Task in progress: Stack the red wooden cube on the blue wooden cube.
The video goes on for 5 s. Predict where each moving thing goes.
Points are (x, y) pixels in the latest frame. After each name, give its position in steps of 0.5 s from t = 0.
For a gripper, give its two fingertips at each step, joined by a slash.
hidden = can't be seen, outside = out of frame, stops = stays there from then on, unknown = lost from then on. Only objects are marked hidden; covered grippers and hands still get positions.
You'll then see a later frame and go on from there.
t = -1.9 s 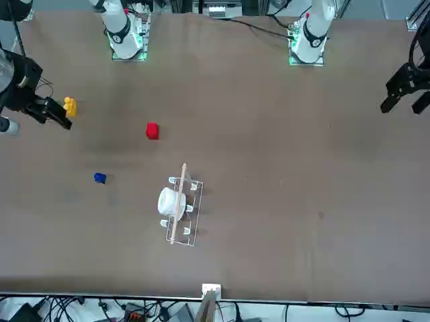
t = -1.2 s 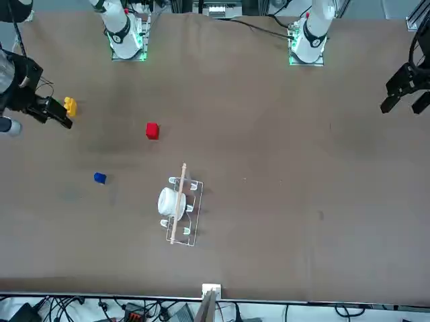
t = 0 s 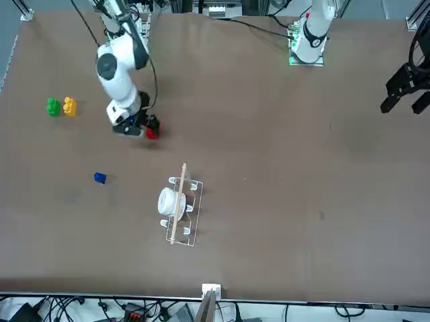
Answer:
red wooden cube: (153, 131) (153, 131) (153, 131) (153, 131) (153, 131) (149, 139) (109, 162) (100, 170) (91, 177) stops
left gripper: (150, 132)/(159, 127) (148, 131)/(159, 127) (147, 133)/(160, 129) (146, 134)/(161, 131) (146, 134)/(159, 131) (144, 141)/(156, 138) (105, 166)/(117, 159) (96, 173)/(108, 166) (88, 181)/(99, 173) stops

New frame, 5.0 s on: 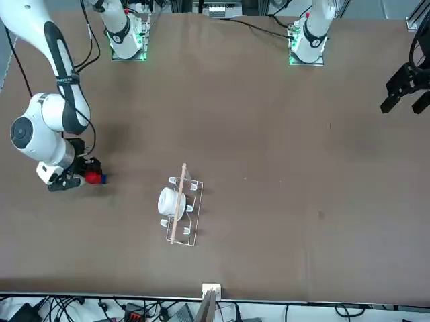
left gripper: (89, 179)/(101, 172) (89, 178)/(101, 172) (89, 178)/(101, 172) (89, 178)/(101, 172) (89, 178)/(101, 172) (88, 180)/(103, 170) (87, 180)/(103, 170) (78, 183)/(95, 175) (66, 163)/(76, 159) (54, 137)/(59, 134) (50, 125)/(53, 120)

